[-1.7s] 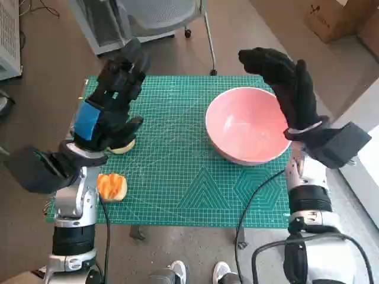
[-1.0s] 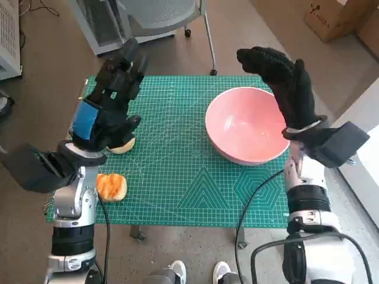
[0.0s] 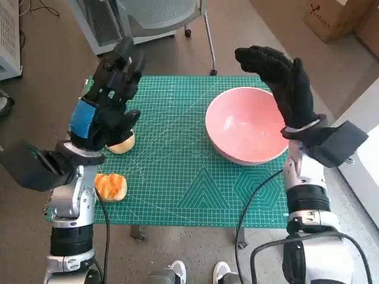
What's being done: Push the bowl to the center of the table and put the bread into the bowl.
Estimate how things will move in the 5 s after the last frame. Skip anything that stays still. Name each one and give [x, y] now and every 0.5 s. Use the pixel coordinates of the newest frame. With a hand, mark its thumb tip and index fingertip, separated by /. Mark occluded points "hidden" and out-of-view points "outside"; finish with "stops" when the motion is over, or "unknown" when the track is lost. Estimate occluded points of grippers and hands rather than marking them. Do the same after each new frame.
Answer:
pink bowl: [249, 126] [249, 126] [249, 126] [248, 126] [247, 126] [238, 129] [216, 137] [198, 142] [197, 141] stops
hand on the left: [139, 112]/[142, 56] [138, 111]/[141, 56] [138, 111]/[140, 55] [137, 112]/[139, 56] [135, 114]/[138, 59] [132, 118]/[134, 64] [127, 123]/[127, 70] [121, 127]/[120, 75] [117, 128]/[114, 75] [112, 130]/[108, 75] [110, 149]/[102, 85]
hand on the right: [297, 60]/[237, 52] [318, 58]/[268, 51] [340, 57]/[299, 50] [346, 60]/[312, 56] [329, 72]/[299, 72] [312, 80]/[284, 82] [292, 83]/[264, 84] [278, 82]/[249, 82] [284, 64]/[251, 63] [289, 47]/[253, 43] [299, 46]/[251, 40]

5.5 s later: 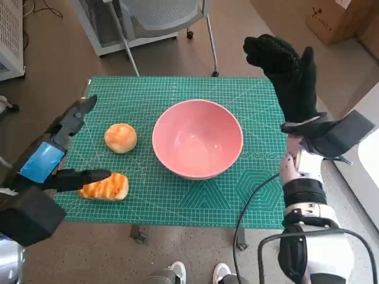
long bread roll: [102, 187] [102, 187] [102, 187] [102, 187] [102, 187] [102, 187] [102, 188] [103, 190] [101, 183] [99, 171] [110, 149]
hand on the left: [110, 173]/[95, 97] [110, 199]/[110, 125] [110, 207]/[116, 138] [110, 209]/[114, 146] [111, 207]/[108, 152] [112, 204]/[111, 161] [112, 203]/[116, 168] [111, 202]/[120, 177] [109, 196]/[119, 170] [108, 186]/[116, 155] [121, 166]/[130, 133]
hand on the right: [309, 48]/[248, 40] [304, 47]/[245, 41] [303, 47]/[244, 42] [303, 47]/[244, 42] [304, 47]/[246, 43] [307, 50]/[248, 45] [308, 50]/[249, 45] [310, 51]/[250, 46] [309, 53]/[249, 48] [307, 54]/[248, 48] [305, 56]/[246, 50]

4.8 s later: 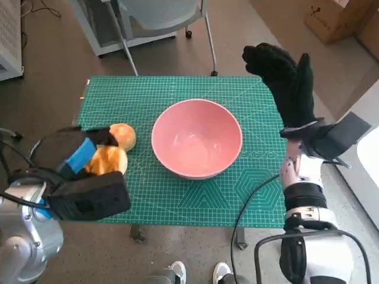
long bread roll: [97, 161] [131, 132] [157, 118] [179, 115] [195, 116] [202, 123] [209, 131] [213, 142] [215, 141] [214, 139] [213, 138]
hand on the left: [108, 178]/[116, 144] [140, 149]/[150, 117] [165, 133]/[174, 104] [184, 128]/[191, 101] [195, 126]/[201, 97] [193, 131]/[200, 93] [191, 135]/[200, 88] [150, 139]/[160, 76] [122, 150]/[132, 87] [118, 155]/[128, 95] [120, 156]/[129, 99]
hand on the right: [305, 54]/[246, 49] [306, 58]/[246, 52] [309, 62]/[250, 54] [313, 65]/[255, 56] [314, 68]/[257, 58] [310, 70]/[254, 61] [305, 73]/[251, 64] [303, 73]/[248, 66] [300, 71]/[245, 64] [297, 67]/[241, 62] [296, 65]/[240, 61]

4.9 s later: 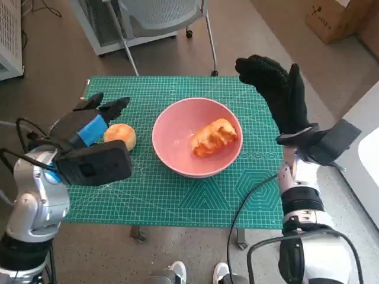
round bread bun: [120, 138] [120, 138] [120, 138] [120, 138] [120, 138] [120, 138] [120, 138] [120, 138] [120, 138] hidden [121, 118]
hand on the left: [118, 157]/[129, 99] [126, 150]/[131, 98] [128, 145]/[129, 101] [127, 145]/[129, 111] [127, 146]/[130, 114] [127, 146]/[130, 114] [127, 146]/[133, 123] [127, 146]/[132, 124] [126, 146]/[132, 124] [125, 145]/[131, 123] [126, 133]/[133, 110]
hand on the right: [295, 65]/[239, 61] [300, 64]/[244, 61] [305, 62]/[248, 60] [309, 62]/[251, 59] [311, 63]/[253, 60] [313, 64]/[254, 60] [317, 65]/[257, 61] [317, 66]/[257, 62] [316, 67]/[257, 63] stops

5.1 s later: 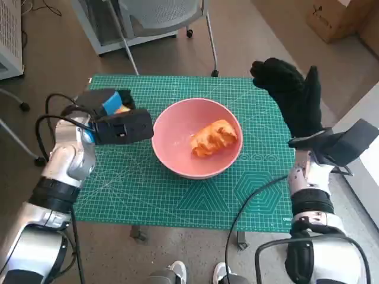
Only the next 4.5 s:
long bread roll: [213, 138] [213, 138] [213, 138] [213, 138] [213, 138] [213, 138] [211, 146] [212, 145] stops
round bread bun: [121, 118] [131, 97] [159, 94] [187, 101] [196, 111] [194, 115] [180, 142] [182, 140] [185, 138] [187, 137]
hand on the left: [127, 130]/[133, 106] [135, 113]/[142, 85] [159, 112]/[170, 79] [185, 119]/[201, 87] [192, 127]/[211, 99] [192, 134]/[213, 92] [180, 130]/[204, 74] [157, 118]/[164, 61] [133, 105]/[123, 48] [114, 95]/[91, 37]
hand on the right: [313, 67]/[255, 64] [311, 67]/[254, 64] [309, 67]/[251, 64] [307, 67]/[250, 64] [309, 67]/[252, 63] [312, 66]/[255, 62] [313, 66]/[256, 61] [314, 57]/[255, 51] [315, 48]/[253, 40] [316, 40]/[252, 32]

